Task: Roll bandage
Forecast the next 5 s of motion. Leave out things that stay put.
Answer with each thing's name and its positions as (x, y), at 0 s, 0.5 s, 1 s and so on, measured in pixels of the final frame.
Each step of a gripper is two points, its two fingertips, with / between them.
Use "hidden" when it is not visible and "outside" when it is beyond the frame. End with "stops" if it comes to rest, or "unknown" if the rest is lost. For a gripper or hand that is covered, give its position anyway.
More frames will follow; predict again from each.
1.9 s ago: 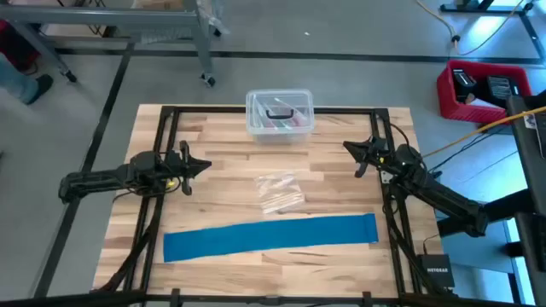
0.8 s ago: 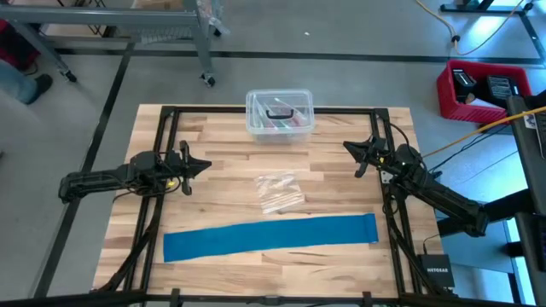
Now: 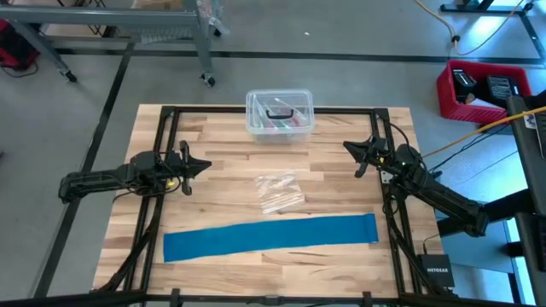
robot's left gripper: (213, 164)/(213, 165) (213, 164)/(213, 165) (212, 164)/(212, 164) (206, 152)/(206, 153) (262, 180)/(262, 181) (305, 223)/(305, 224) (297, 229)/(297, 230) (279, 230)/(279, 231) (288, 214)/(288, 215) (306, 197)/(306, 198) (312, 195)/(312, 196)
robot's right gripper: (343, 144)/(344, 143) (343, 144)/(344, 143) (343, 144)/(344, 143) (343, 147)/(343, 146) (342, 154)/(342, 154) (343, 165)/(342, 164) (343, 169)/(343, 168) (342, 168)/(342, 167) (347, 159)/(347, 158) (355, 170)/(355, 169) (353, 175)/(353, 175)

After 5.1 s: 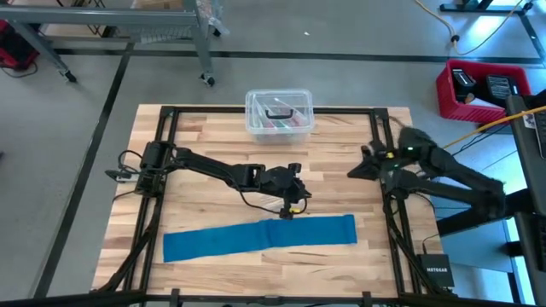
blue bandage strip: (260, 236) (260, 236) (260, 236) (260, 236) (260, 236) (259, 236) (258, 236) (255, 236) (252, 235) (245, 233) (241, 232)
robot's left gripper: (310, 196)/(310, 197) (302, 197)/(302, 198) (302, 197)/(302, 198) (300, 198)/(300, 199) (301, 198)/(301, 199) (301, 199)/(301, 200) (299, 196)/(299, 197) (288, 190)/(288, 191) (273, 199)/(273, 199) (259, 202)/(259, 207) (249, 196)/(250, 203)
robot's right gripper: (347, 177)/(347, 176) (344, 199)/(344, 199) (357, 229)/(358, 225) (363, 235)/(372, 226) (349, 240)/(358, 232) (347, 237)/(355, 230) (343, 233)/(346, 229) (338, 219)/(340, 214) (328, 223)/(330, 218) (301, 211)/(304, 207) (275, 194)/(278, 192)

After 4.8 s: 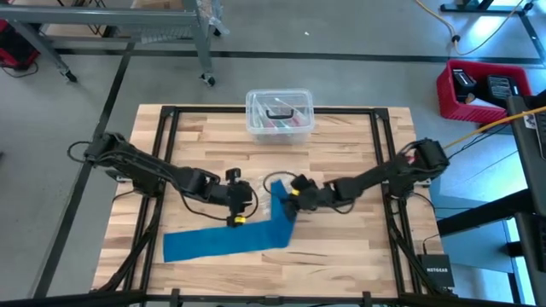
blue bandage strip: (241, 232) (240, 231) (239, 231) (238, 230) (238, 230) (237, 230) (233, 232) (233, 231) (233, 230) (231, 230) (225, 229)
robot's left gripper: (250, 194)/(250, 202) (257, 196)/(258, 203) (269, 199)/(271, 205) (277, 202)/(281, 209) (272, 210)/(276, 216) (259, 205)/(263, 211) (259, 206)/(263, 212) (266, 201)/(270, 206) (260, 196)/(264, 202) stops
robot's right gripper: (281, 200)/(284, 197) (271, 195)/(277, 189) (283, 201)/(286, 186) (296, 201)/(296, 186) (283, 205)/(283, 189) (278, 209)/(277, 193) (270, 210)/(270, 195) (276, 200)/(277, 184) (270, 208)/(270, 193) (264, 209)/(264, 194) (264, 210)/(264, 196)

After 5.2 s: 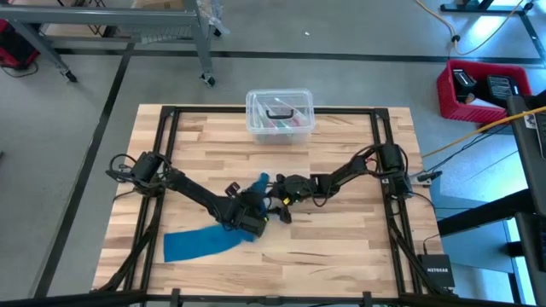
blue bandage strip: (223, 229) (222, 227) (222, 226) (222, 226) (222, 226) (222, 225) (222, 224) (222, 222) (223, 221) (224, 216) (228, 204)
robot's left gripper: (254, 193)/(258, 198) (255, 193)/(258, 199) (256, 192)/(258, 198) (258, 191)/(260, 197) (257, 194)/(258, 200) (256, 191)/(257, 198) (259, 188)/(260, 194) (259, 188)/(260, 188) (261, 188)/(261, 188) (254, 181)/(254, 182) (250, 167)/(250, 167)
robot's right gripper: (265, 214)/(264, 200) (268, 218)/(266, 203) (277, 187)/(278, 172) (272, 190)/(273, 178) (272, 191)/(272, 178) (271, 191)/(271, 178) (272, 192)/(271, 179) (272, 196)/(271, 183) (281, 186)/(280, 172) (289, 169)/(290, 152) (302, 170)/(300, 151)

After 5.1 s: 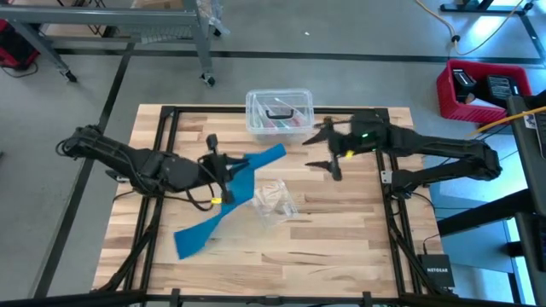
blue bandage strip: (229, 201) (245, 183) (249, 176) (257, 169) (252, 170) (251, 164) (250, 160) (248, 158) (243, 145) (250, 161) (255, 175)
robot's left gripper: (251, 161)/(251, 161) (255, 146)/(255, 146) (255, 144)/(255, 144) (228, 132)/(228, 133) (226, 137)/(226, 137) (222, 130)/(223, 130) (218, 125)/(218, 125) (218, 125)/(218, 125) (194, 98)/(194, 99) (214, 121)/(214, 122) (231, 133)/(231, 133)
robot's right gripper: (305, 164)/(302, 144) (277, 181)/(272, 162) (262, 169)/(262, 165) (285, 166)/(285, 166) (289, 166)/(289, 157) (288, 177)/(286, 161) (268, 182)/(267, 168) (260, 176)/(259, 170) (271, 171)/(271, 170) (280, 174)/(279, 165) (299, 171)/(297, 154)

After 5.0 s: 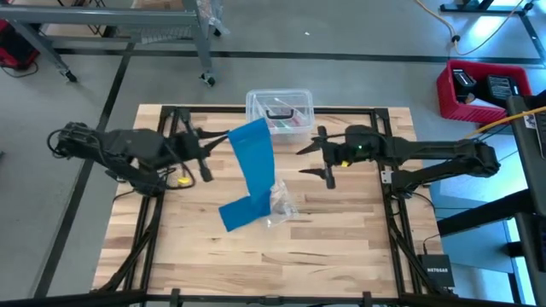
blue bandage strip: (255, 175) (258, 179) (260, 177) (265, 173) (270, 169) (277, 177) (282, 188) (279, 196) (275, 201) stops
robot's left gripper: (231, 133)/(231, 133) (242, 138)/(242, 138) (242, 138)/(242, 138) (241, 134)/(241, 134) (233, 117)/(233, 117) (237, 124)/(237, 124) (245, 141)/(245, 141) (245, 141)/(245, 141) (259, 153)/(259, 153) (266, 155)/(266, 155) (266, 157)/(266, 157)
robot's right gripper: (299, 171)/(297, 154) (280, 169)/(279, 154) (274, 176)/(271, 161) (271, 177)/(269, 169) (289, 188)/(289, 188) (306, 200)/(306, 199) (304, 203)/(303, 200) (325, 208)/(322, 193) (306, 161)/(305, 148) (300, 163)/(296, 151) (299, 163)/(294, 152)

